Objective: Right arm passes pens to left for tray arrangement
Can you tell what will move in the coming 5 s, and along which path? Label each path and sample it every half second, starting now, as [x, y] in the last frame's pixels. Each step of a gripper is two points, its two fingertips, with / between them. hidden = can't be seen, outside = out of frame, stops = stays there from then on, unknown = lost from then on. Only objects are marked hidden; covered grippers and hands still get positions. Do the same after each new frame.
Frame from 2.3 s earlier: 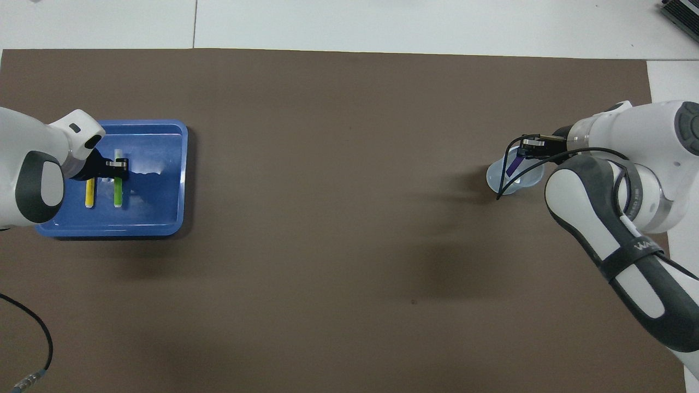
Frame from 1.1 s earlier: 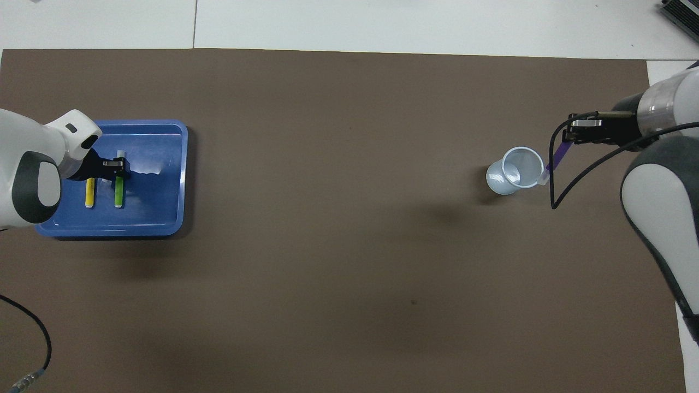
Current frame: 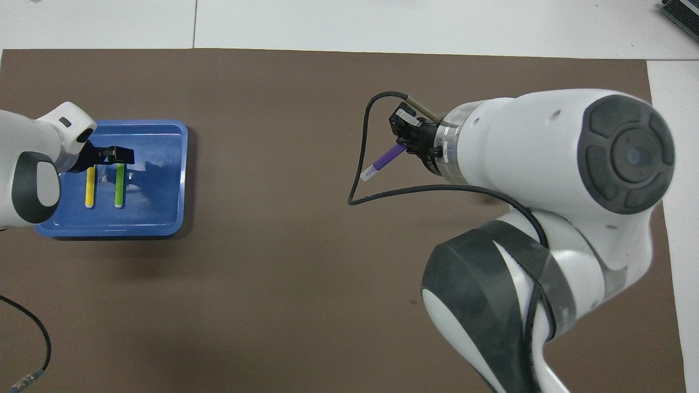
purple pen: [386, 159] [353, 162] [319, 156] [290, 146] [271, 138] [263, 141] [261, 144] stops
robot's left gripper: [129, 158]/[91, 161] [129, 159]/[90, 161] [128, 151]/[88, 154] [160, 156]/[125, 180] [182, 149]/[160, 188] [210, 129]/[200, 177] [231, 126]/[226, 174] [256, 121]/[254, 169] [261, 127]/[261, 165] [265, 143]/[265, 151] [265, 142]/[265, 151]
robot's right gripper: [409, 145]/[402, 138] [377, 152]/[371, 144] [343, 152]/[339, 142] [307, 141]/[304, 131] [301, 139]/[299, 129] [291, 142]/[288, 132] stops

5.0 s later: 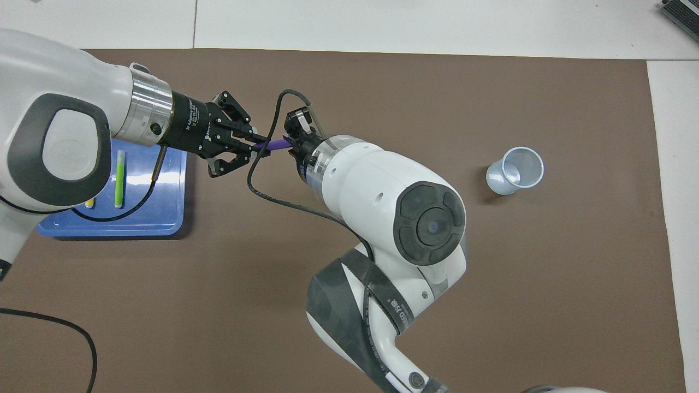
purple pen: [265, 146] [265, 153] [250, 161] [217, 195] [189, 188] [162, 175] [145, 172] [145, 179] [148, 184] stops
robot's left gripper: [265, 142]/[265, 151] [255, 147]/[254, 156] [231, 163]/[227, 170] [213, 180]/[207, 185] [183, 173]/[176, 175] [152, 162]/[145, 163] [142, 166]/[135, 166] [146, 167]/[140, 167] [151, 177]/[144, 176] [162, 177]/[128, 176] [146, 154]/[106, 154]
robot's right gripper: [293, 148]/[288, 134] [302, 168]/[285, 118] [353, 173]/[326, 130] [464, 172]/[423, 138] [573, 145]/[524, 124] [686, 159]/[626, 146] outside/[646, 160] [695, 178]/[629, 168] [673, 202]/[610, 199] [649, 198]/[588, 198] [649, 201]/[591, 199]

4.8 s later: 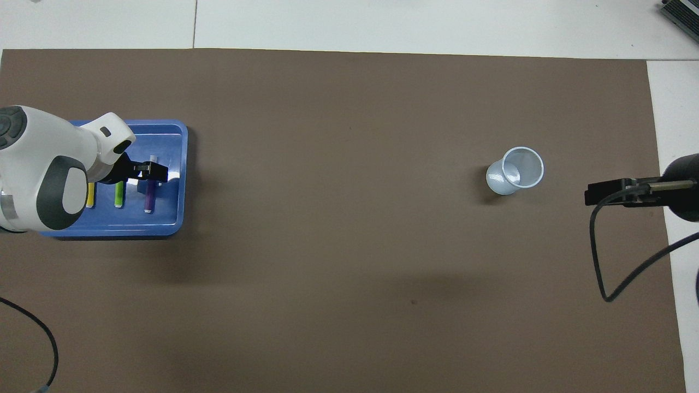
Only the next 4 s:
robot's left gripper: [160, 174]/[123, 173] [127, 128]/[84, 128] [72, 104]/[14, 102] [71, 136]/[7, 143] [65, 142]/[1, 151] [65, 143]/[1, 151] [58, 146]/outside [66, 150]/[1, 159] unknown
robot's right gripper: [654, 199]/[594, 198] [647, 202]/[588, 201] [663, 184]/[605, 180] [660, 183]/[601, 180] [657, 182]/[598, 180] [648, 179]/[589, 180] [646, 171]/[588, 171] [644, 173]/[586, 173] unknown

